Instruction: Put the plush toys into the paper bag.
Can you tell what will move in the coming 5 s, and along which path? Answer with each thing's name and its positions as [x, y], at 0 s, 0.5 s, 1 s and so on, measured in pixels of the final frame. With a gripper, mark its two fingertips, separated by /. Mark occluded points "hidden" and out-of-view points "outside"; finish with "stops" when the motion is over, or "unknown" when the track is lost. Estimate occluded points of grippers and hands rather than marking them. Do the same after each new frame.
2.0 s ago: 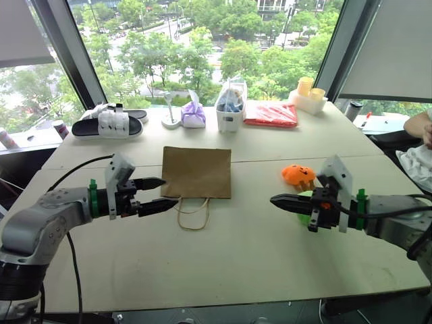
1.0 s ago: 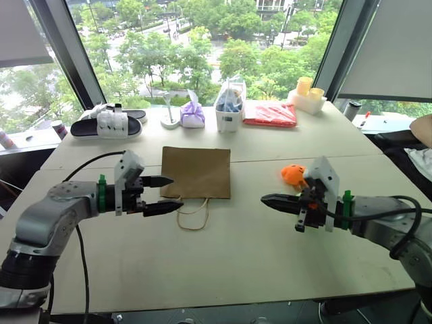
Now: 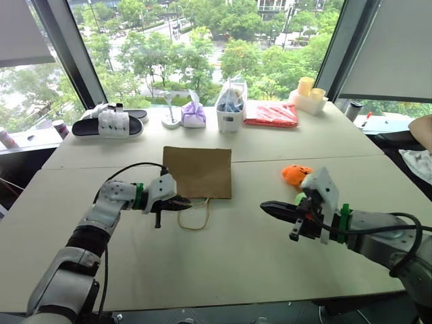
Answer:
brown paper bag: [196, 173] [205, 180] [198, 187] [191, 190] [191, 211] [190, 210] [188, 210] [188, 210] [187, 210] [188, 204] [182, 198]
green plush toy: [313, 207] [309, 206] [306, 205] [306, 205] [306, 205] [308, 206] [308, 206] [307, 201] [262, 196] [218, 205] [198, 202]
left gripper: [192, 206]/[190, 202] [222, 178]/[221, 176] [238, 142]/[236, 140] [215, 105]/[213, 104] [236, 167]/[234, 164] [238, 185]/[236, 182] [231, 173]/[229, 171] [230, 168]/[228, 166] [218, 165]/[216, 163] [218, 148]/[216, 146] [215, 139]/[213, 137]
right gripper: [260, 206]/[262, 204] [230, 201]/[233, 199] [212, 196]/[215, 194] [206, 207]/[209, 204] [215, 207]/[217, 204] [274, 200]/[290, 189] [290, 213]/[306, 196] [297, 200]/[304, 192] [250, 201]/[254, 193] [200, 212]/[206, 203] [187, 208]/[191, 199]

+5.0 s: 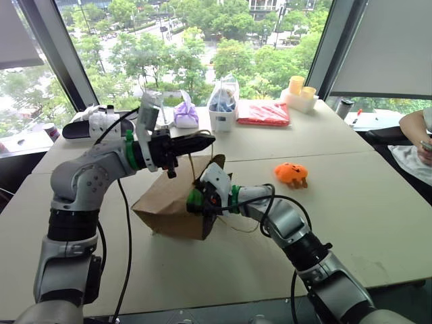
brown paper bag: [182, 198] [185, 199] [187, 200] [189, 200] [187, 200] [185, 195] [182, 192] [185, 191] [193, 188] [193, 188] [207, 183]
orange pumpkin plush toy: [292, 174] [290, 174] [288, 174] [292, 174] [266, 166] [216, 182] [202, 189] [204, 187] [210, 183] [210, 183] [210, 177]
left gripper: [215, 139]/[213, 137] [215, 137]/[213, 136] [217, 140]/[215, 139] [218, 142]/[216, 140] [217, 141]/[215, 139] [207, 125]/[205, 123] [204, 119]/[202, 118] stops
right gripper: [187, 208]/[191, 199] [239, 191]/[252, 179] [268, 179]/[286, 166] [276, 175]/[293, 167] [250, 158]/[259, 155] [203, 171]/[209, 169] [188, 180]/[197, 171] [199, 182]/[214, 168] [249, 194]/[269, 184] [250, 189]/[264, 184] [262, 146]/[266, 144]

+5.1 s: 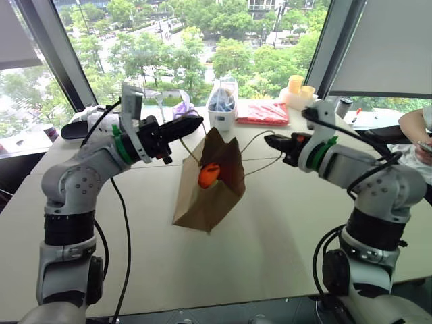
brown paper bag: [209, 182] [224, 184] [226, 186] [217, 184] [200, 182] [201, 182] [202, 182] [204, 183] [208, 182] [212, 180] [214, 182]
green plush toy: hidden hidden [233, 190] [225, 189] [208, 188] [208, 188] [209, 188] hidden hidden hidden hidden
orange pumpkin plush toy: [210, 176] [223, 178] [228, 178] [222, 177] [207, 176] [208, 176] [209, 176] hidden hidden hidden hidden
left gripper: [204, 119]/[202, 117] [204, 135]/[202, 133] [204, 148]/[198, 143] [202, 146]/[189, 136] [185, 157]/[173, 149] [173, 160]/[161, 155] [178, 190]/[164, 179] [199, 202]/[183, 187] [216, 210]/[198, 192] [215, 202]/[200, 190] [204, 198]/[199, 191]
right gripper: [264, 138]/[267, 136] [258, 125]/[261, 123] [249, 133]/[257, 130] [252, 130]/[270, 125] [259, 123]/[280, 117] [253, 131]/[273, 125] [261, 181]/[279, 168] [232, 189]/[241, 182] [208, 196]/[210, 194] [207, 197]/[209, 195] [220, 196]/[222, 194]

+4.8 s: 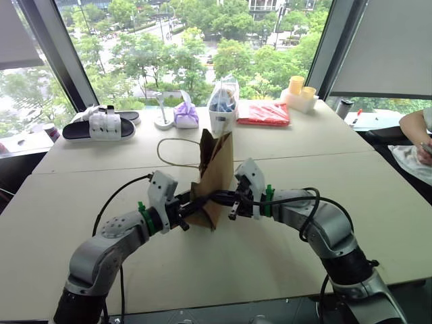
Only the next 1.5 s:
brown paper bag: [212, 180] [216, 185] [224, 200] [223, 204]
left gripper: [207, 199]/[201, 191] [199, 195]/[196, 192] [196, 188]/[193, 186] [191, 192]/[189, 189]
right gripper: [209, 196]/[211, 194] [237, 194]/[239, 192] [292, 194]/[294, 192] [298, 195]/[301, 193]

